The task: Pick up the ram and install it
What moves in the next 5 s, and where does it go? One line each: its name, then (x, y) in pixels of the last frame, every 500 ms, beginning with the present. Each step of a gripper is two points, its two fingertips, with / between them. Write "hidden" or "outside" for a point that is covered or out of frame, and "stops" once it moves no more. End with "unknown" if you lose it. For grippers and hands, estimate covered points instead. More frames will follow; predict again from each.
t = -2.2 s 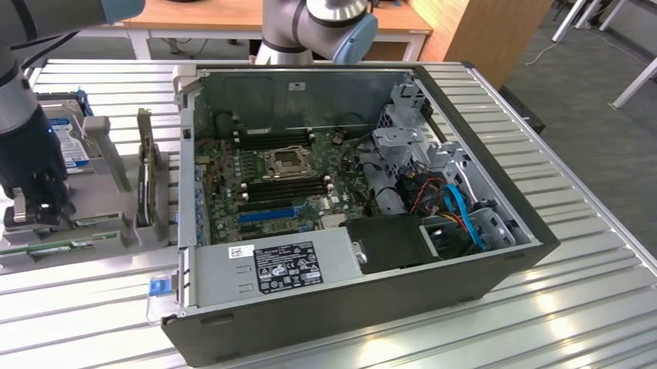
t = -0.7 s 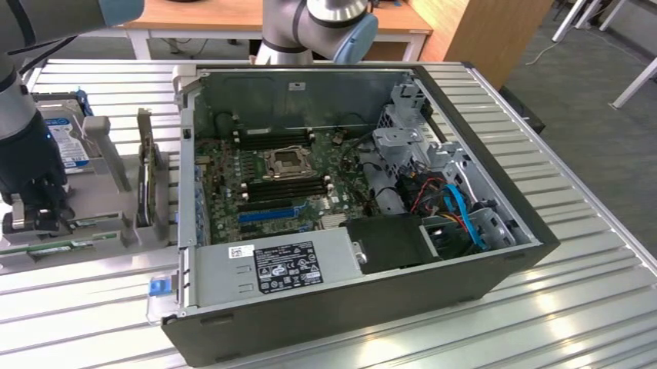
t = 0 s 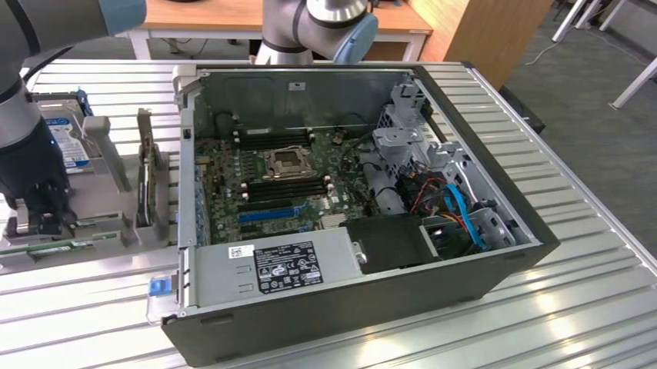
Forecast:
black robot gripper: (49, 241)/(52, 229) (51, 243)/(55, 231) (54, 245)/(57, 233) (55, 246)/(59, 235) (56, 247)/(59, 236) (57, 248)/(60, 237) stops

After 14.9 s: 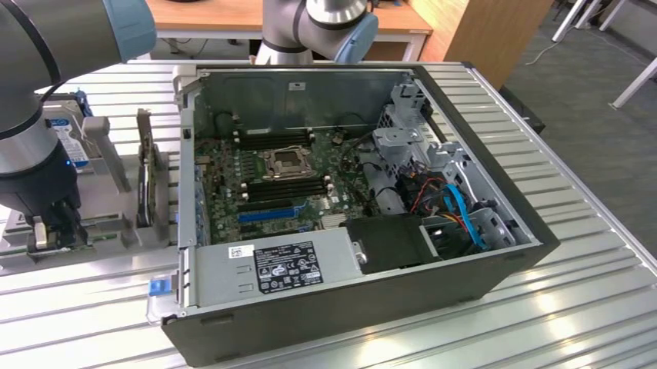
green RAM stick: (60, 246) (60, 246) (59, 246) (58, 245) (58, 245) (57, 244) (55, 243) (54, 241) (52, 240) (49, 237) (46, 233)
black robot gripper: (63, 246)/(64, 243) (63, 246)/(64, 243) (62, 246)/(63, 242) (61, 245)/(62, 241) (60, 243)/(61, 240) (59, 242)/(60, 239) (57, 241)/(59, 238) (56, 239)/(57, 236) (53, 237)/(54, 234) (50, 233)/(51, 230) (47, 229)/(48, 226)

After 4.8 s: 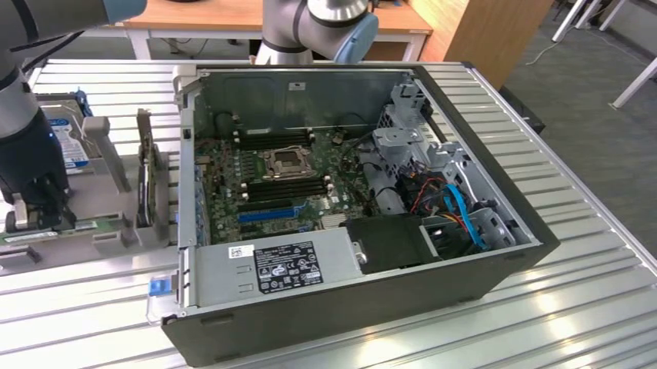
green RAM stick: (47, 235) (44, 231) (41, 227) (37, 223) (34, 219) (31, 215) (27, 210) (24, 205) (20, 200) (16, 194) (13, 189)
black robot gripper: (48, 231)/(49, 228) (44, 227)/(46, 224) (41, 223)/(42, 220) (37, 219)/(38, 216) (34, 215)/(35, 211) (31, 210)/(32, 207) (28, 205)/(29, 202) (24, 201)/(25, 197) (21, 196)/(22, 193) (18, 190)/(19, 187) (15, 184)/(16, 181)

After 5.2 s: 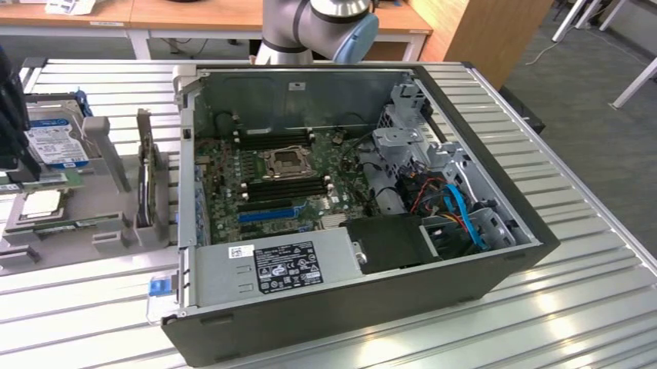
green RAM stick: (11, 187) (8, 181) (6, 176) (3, 171) (2, 167) (2, 162) (1, 157) (1, 152) (0, 148) stops
black robot gripper: (13, 182)/(14, 179) (10, 177)/(11, 174) (7, 172)/(9, 169) (4, 167)/(5, 164) (2, 162)/(3, 159) (2, 156)/(3, 153) (1, 151)/(2, 148) (1, 147)/(2, 144) (0, 143)/(1, 140) (0, 140)/(1, 136) (0, 137)/(1, 134)

